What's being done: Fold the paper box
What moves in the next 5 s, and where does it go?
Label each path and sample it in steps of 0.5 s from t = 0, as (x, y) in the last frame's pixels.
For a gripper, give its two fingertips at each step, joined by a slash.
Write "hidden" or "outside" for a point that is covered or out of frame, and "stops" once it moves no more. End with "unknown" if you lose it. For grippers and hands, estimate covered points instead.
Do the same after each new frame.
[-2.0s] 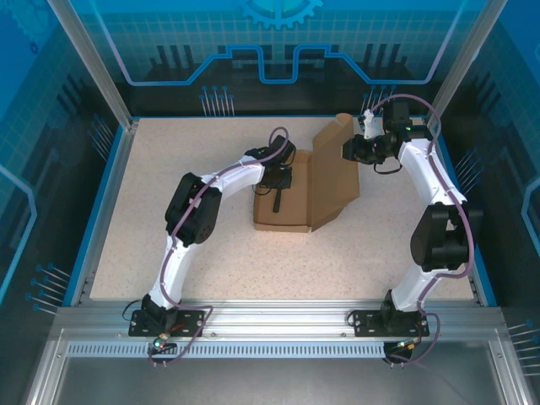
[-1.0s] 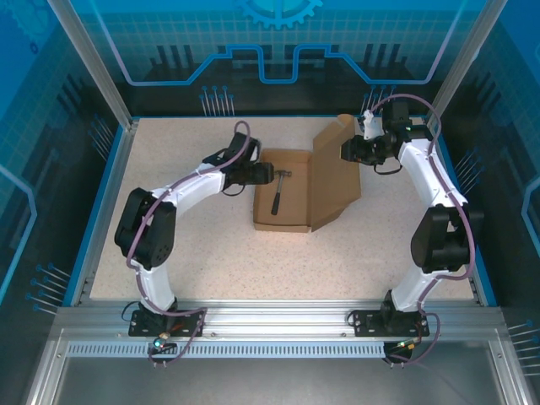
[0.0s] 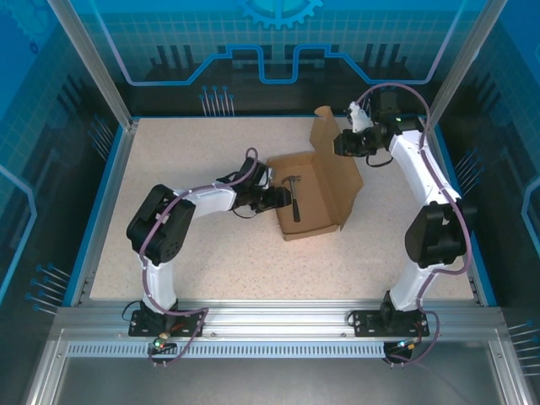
brown cardboard box: (316, 181) (316, 183) (311, 183) (305, 182) (300, 181) stops
small black-handled hammer: (294, 197) (298, 200) (294, 203) (289, 205) (285, 207) (285, 207) (285, 207) (292, 206) stops
robot's left gripper: (274, 206)/(289, 202) (283, 215)/(299, 212) (272, 218)/(289, 216) (231, 199)/(251, 199) (238, 188)/(250, 190) (242, 187)/(248, 188) (243, 189)/(248, 190) (246, 205)/(253, 206) (242, 195)/(257, 197) (228, 167)/(246, 170) (240, 147)/(256, 154)
robot's right gripper: (334, 150)/(339, 150) (321, 153)/(324, 152) (314, 152)/(315, 150) (299, 151)/(300, 149) (298, 149)/(300, 147) stops

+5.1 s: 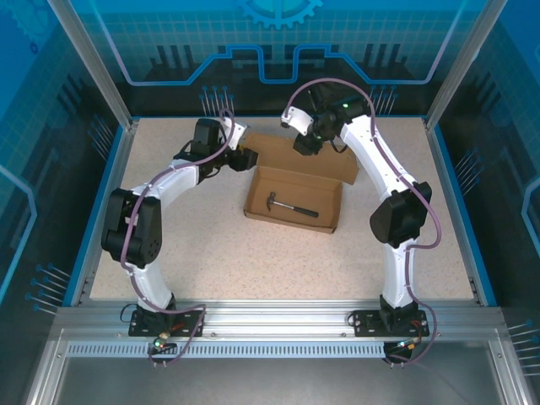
robot's right gripper: (297, 149)/(300, 143) (297, 149)/(300, 143) (296, 148)/(299, 144) (296, 147)/(301, 140) (308, 143)/(322, 129) (345, 158)/(366, 150) (342, 156)/(355, 151) (346, 157)/(349, 155) (344, 158)/(345, 158) (343, 157)/(343, 157) (338, 148)/(339, 148)

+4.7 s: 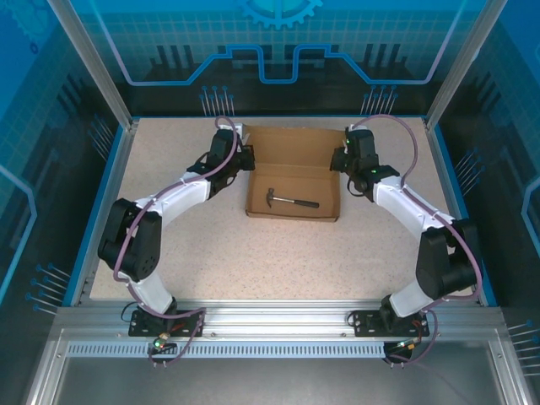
brown cardboard box: (294, 172) (295, 171) (294, 176) (293, 183) (295, 191) (295, 197) (295, 200) stops
small black-handled hammer: (291, 201) (293, 196) (291, 197) (290, 201) (291, 206) (292, 210) stops
robot's left gripper: (248, 151)/(248, 151) (247, 153)/(248, 153) (247, 160)/(247, 160) (246, 167)/(247, 167) (247, 175)/(247, 175) (247, 178)/(248, 178) (246, 182)/(248, 182) (239, 192)/(245, 192) (232, 190)/(245, 190) (225, 183)/(242, 184) (248, 144)/(267, 149)
robot's right gripper: (341, 153)/(342, 153) (338, 146)/(338, 146) (336, 152)/(336, 152) (337, 161)/(337, 161) (341, 171)/(342, 171) (343, 179)/(343, 179) stops

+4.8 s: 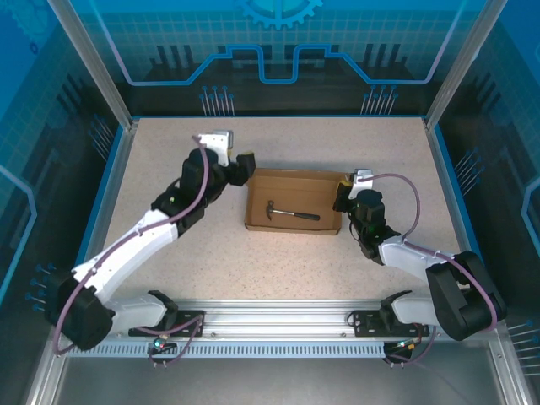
robot's left gripper: (230, 153)/(250, 155) (274, 147)/(290, 153) (281, 164)/(295, 170) (280, 172)/(294, 177) (279, 179)/(292, 184) (279, 179)/(292, 184) (278, 184)/(292, 189) (278, 186)/(291, 190) (278, 192)/(291, 196) (277, 194)/(290, 198) (276, 203)/(289, 206)
robot's right gripper: (343, 182)/(343, 182) (343, 182)/(343, 182) (343, 182)/(343, 182) (341, 186)/(342, 186) (340, 196)/(345, 196) (339, 211)/(353, 210) (338, 195)/(354, 194) (335, 188)/(350, 188) (334, 193)/(346, 194) (334, 199)/(345, 200) (334, 208)/(343, 210)

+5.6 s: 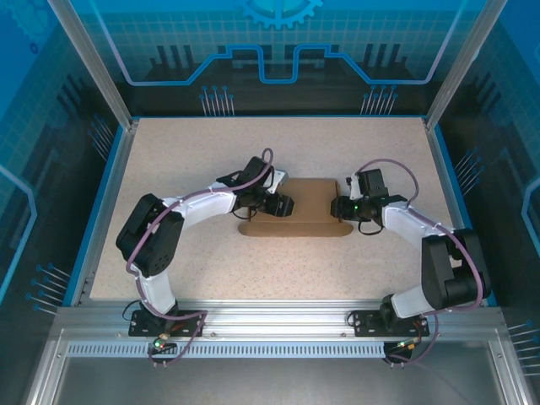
brown cardboard box: (294, 208) (295, 207) (295, 206) (295, 207) (294, 213) (289, 218) (289, 219) (289, 219) (289, 219) (290, 219) (296, 219)
robot's left gripper: (277, 205)/(291, 209) (273, 174)/(290, 180) (274, 171)/(291, 177) (276, 180)/(291, 185) (269, 192)/(284, 198) (264, 197)/(279, 203) (261, 202)/(275, 206) (257, 208)/(272, 211) (257, 209)/(272, 212) (259, 210)/(274, 212) (266, 209)/(279, 211)
robot's right gripper: (333, 209)/(345, 210) (335, 204)/(350, 204) (308, 214)/(322, 211) (309, 213)/(322, 210) (310, 212)/(323, 209) (309, 240)/(324, 241) (307, 232)/(321, 236) (310, 212)/(322, 217) (310, 218)/(318, 221) (311, 213)/(314, 215) (315, 205)/(319, 207)

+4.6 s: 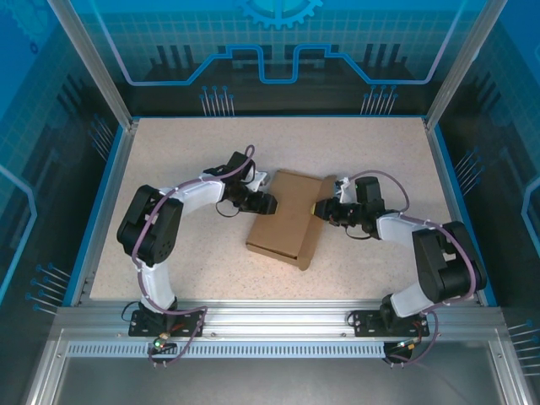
brown cardboard box: (290, 219) (298, 219) (298, 220) (297, 220) (300, 215) (304, 212) (308, 204) (309, 207) stops
robot's left gripper: (260, 210)/(275, 212) (267, 210)/(280, 212) (267, 211)/(280, 214) (269, 212)/(280, 214) (272, 212)/(284, 213) (280, 210)/(291, 211) (284, 206)/(295, 207) (288, 216)/(300, 217) (279, 205)/(294, 208) (271, 216)/(292, 226) (286, 221)/(311, 234)
robot's right gripper: (311, 210)/(314, 212) (316, 208)/(322, 211) (316, 218)/(329, 222) (312, 218)/(321, 223) (315, 212)/(323, 216) (318, 210)/(327, 212) (316, 200)/(325, 202) (308, 192)/(317, 192) stops

